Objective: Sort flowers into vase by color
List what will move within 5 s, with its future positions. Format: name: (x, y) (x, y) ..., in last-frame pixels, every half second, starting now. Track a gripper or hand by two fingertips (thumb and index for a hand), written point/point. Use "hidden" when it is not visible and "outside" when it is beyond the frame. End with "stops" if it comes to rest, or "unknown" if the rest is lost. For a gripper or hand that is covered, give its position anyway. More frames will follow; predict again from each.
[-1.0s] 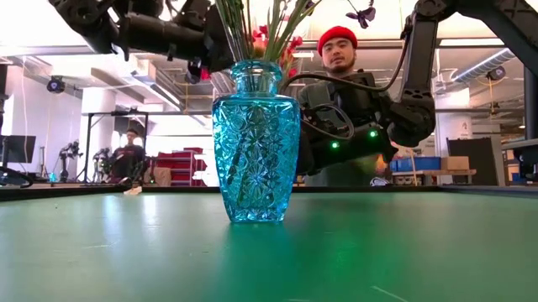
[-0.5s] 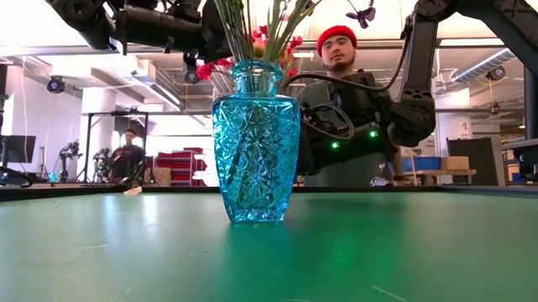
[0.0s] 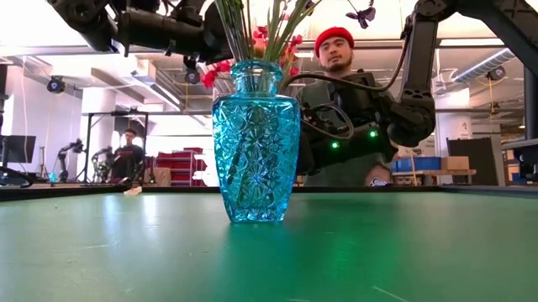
hand on the left: outside outside (340, 177)/(338, 184) (341, 176)/(339, 182) (342, 175)/(340, 181) (342, 176)/(339, 182) (342, 176)/(339, 182) (342, 176)/(339, 183) (342, 177)/(338, 184) (348, 179)/(343, 187) (369, 175)/(365, 181)
hand on the right: (368, 179)/(367, 186) (362, 178)/(364, 185) (356, 177)/(361, 185) (357, 176)/(362, 184) (357, 175)/(363, 184) (358, 176)/(363, 185) (357, 176)/(363, 185) (357, 176)/(362, 185) (357, 177)/(361, 185) (368, 181)/(372, 187) (375, 181)/(377, 187)
robot's left gripper: (247, 51)/(247, 51) (250, 49)/(250, 49) (251, 48)/(251, 48) (251, 49)/(252, 49) (248, 60)/(255, 53) (241, 66)/(247, 60) (225, 73)/(230, 68) (203, 77)/(206, 71) (171, 69)/(168, 62) (138, 48)/(133, 43) (129, 61)/(128, 61)
robot's right gripper: (259, 169)/(268, 170) (259, 169)/(268, 170) (259, 169)/(268, 170) (259, 169)/(268, 170) (258, 167)/(268, 170) (260, 171)/(271, 175) (271, 164)/(281, 167) (285, 166)/(294, 171) (341, 138)/(342, 144) (379, 84)/(373, 100) (387, 62)/(379, 80)

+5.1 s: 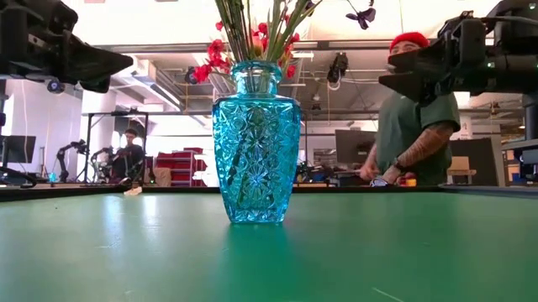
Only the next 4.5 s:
hand on the left: (374, 174)/(370, 180) (398, 177)/(398, 184) (393, 175)/(393, 183) (375, 176)/(374, 183) (355, 178)/(351, 185) outside outside outside (192, 174)/(193, 185) (165, 179)/(160, 187)
hand on the right: (376, 180)/(377, 187) (402, 177)/(403, 185) (397, 176)/(398, 185) (377, 177)/(379, 185) (346, 177)/(348, 185) (309, 167)/(308, 177) (292, 171)/(293, 181) outside (186, 164)/(187, 176) (191, 181)/(195, 188)
robot's left gripper: (129, 61)/(129, 61) (138, 77)/(138, 77) (140, 84)/(140, 84) (141, 91)/(141, 91) (142, 97)/(142, 97) (143, 104)/(143, 104) (143, 109)/(143, 109) (143, 113)/(143, 113) (144, 117)/(144, 117) (143, 120)/(143, 120)
robot's right gripper: (389, 59)/(380, 77) (404, 32)/(390, 50) outside/(414, 18) outside/(423, 24) (449, 19)/(418, 38) stops

